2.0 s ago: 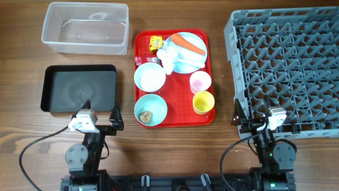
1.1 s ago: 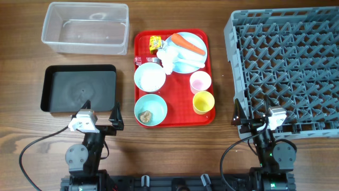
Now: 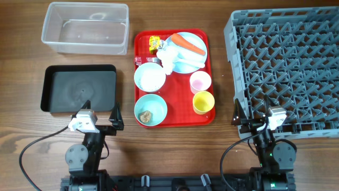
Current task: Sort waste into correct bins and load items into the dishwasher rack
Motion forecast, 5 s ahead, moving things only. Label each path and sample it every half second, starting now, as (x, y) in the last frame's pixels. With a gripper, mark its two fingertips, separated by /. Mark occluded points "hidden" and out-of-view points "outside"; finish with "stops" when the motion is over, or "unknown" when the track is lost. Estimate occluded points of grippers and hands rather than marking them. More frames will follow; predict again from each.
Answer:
robot's left gripper: (90, 101)/(116, 101) (90, 101)/(116, 101) (90, 101)/(116, 101) (89, 100)/(116, 100) (81, 96)/(111, 97) (81, 96)/(110, 97) (73, 83)/(105, 84) (70, 59)/(103, 57) (93, 58)/(118, 54) (135, 35)/(159, 37) (143, 42)/(164, 44)
robot's right gripper: (237, 99)/(264, 96) (237, 99)/(264, 96) (237, 99)/(264, 96) (238, 98)/(266, 94) (243, 95)/(275, 89) (238, 98)/(268, 91) (246, 83)/(282, 72) (237, 57)/(267, 48) (227, 53)/(252, 48) (226, 53)/(250, 49) (226, 55)/(251, 51)

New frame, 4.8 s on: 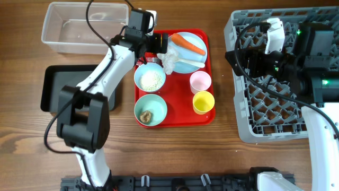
yellow wrapper: hidden hidden hidden (106, 19) hidden (86, 36) (86, 36) (86, 36) (86, 36) (85, 35) hidden
crumpled white napkin: (167, 58) (168, 57) (168, 58) (169, 58) (169, 58) (169, 58) (170, 57) (170, 56) (133, 28) (102, 25) hidden
robot's left gripper: (142, 38)/(166, 41) (150, 43)/(157, 44) (154, 25)/(154, 25) (99, 12)/(99, 12) (93, 23)/(119, 20) (146, 45)/(170, 50) (157, 59)/(173, 63) (168, 58)/(168, 58) (132, 14)/(132, 14) (86, 15)/(102, 11) (101, 28)/(126, 26)

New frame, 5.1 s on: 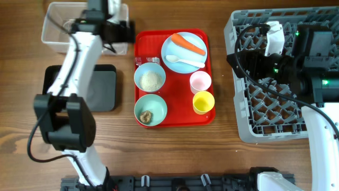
red wrapper: (147, 60) (147, 60) (147, 60) (146, 60) (138, 34) hidden hidden (69, 31) stops
white plastic spoon: (185, 62) (185, 62) (185, 62) (185, 62) (185, 62) (185, 62) (185, 62) (185, 62) (185, 62) (185, 60) (179, 56)
robot's left gripper: (114, 35)/(138, 36) (133, 53)/(154, 57) (137, 59)/(152, 62) (145, 60)/(145, 60) (143, 24)/(143, 24) (89, 8)/(108, 7) (116, 9)/(141, 12) (171, 24)/(190, 23) (180, 40)/(196, 37) (181, 44)/(194, 40) (191, 44)/(192, 43)
robot's right gripper: (227, 58)/(250, 55) (228, 59)/(250, 56) (228, 59)/(250, 56) (228, 59)/(251, 56) (228, 59)/(251, 56) (228, 59)/(251, 56) (228, 60)/(251, 57) (228, 63)/(250, 60) stops

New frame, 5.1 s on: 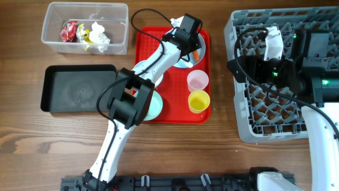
orange carrot: (192, 44) (189, 40) (184, 35) (131, 40) (85, 70) (71, 101) (71, 108) stops
robot's left gripper: (191, 44)/(192, 43) (189, 44)/(190, 44) (181, 32)/(183, 32) (127, 41)/(129, 40) (80, 68)/(82, 67) (67, 87)/(67, 87) (69, 78)/(77, 73) (100, 48)/(126, 46) (143, 56)/(162, 58) (155, 64)/(170, 67) (159, 72)/(167, 73)

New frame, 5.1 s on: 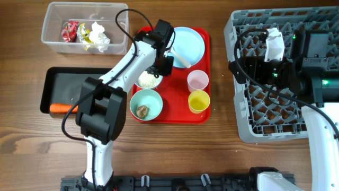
light blue bowl: (147, 75) (147, 74) (143, 72) (124, 73) (103, 79) (102, 79) (101, 79) (100, 79) (95, 76) (93, 73) (93, 69)
white rice: (148, 78) (148, 77) (144, 75) (123, 75) (101, 79) (99, 83) (96, 86) (95, 90) (94, 93) (92, 94) (92, 94)
robot's left gripper: (160, 72)/(166, 73) (162, 75)/(163, 76) (161, 75)/(161, 75) (133, 71)/(133, 71) (116, 72)/(116, 72) (109, 81)/(109, 81) (103, 80)/(103, 80) (100, 71)/(100, 71) (92, 69)/(92, 69) (89, 65)/(89, 65) (88, 61)/(88, 61)

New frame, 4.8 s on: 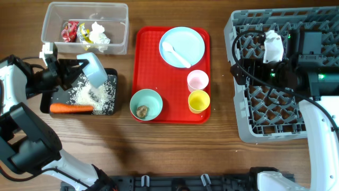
light blue bowl: (94, 70) (93, 68) (93, 66) (99, 65) (130, 55) (148, 51) (146, 61) hidden hidden hidden (156, 70)
robot's left gripper: (88, 62)/(88, 62) (87, 59)/(87, 59) (86, 58)/(86, 58) (86, 58)/(86, 58) (131, 53)/(131, 53) (162, 53)/(162, 53) (160, 61)/(160, 61) (163, 70)/(164, 70) (153, 70)/(168, 74) (158, 91)/(174, 97) (157, 106)/(166, 109)

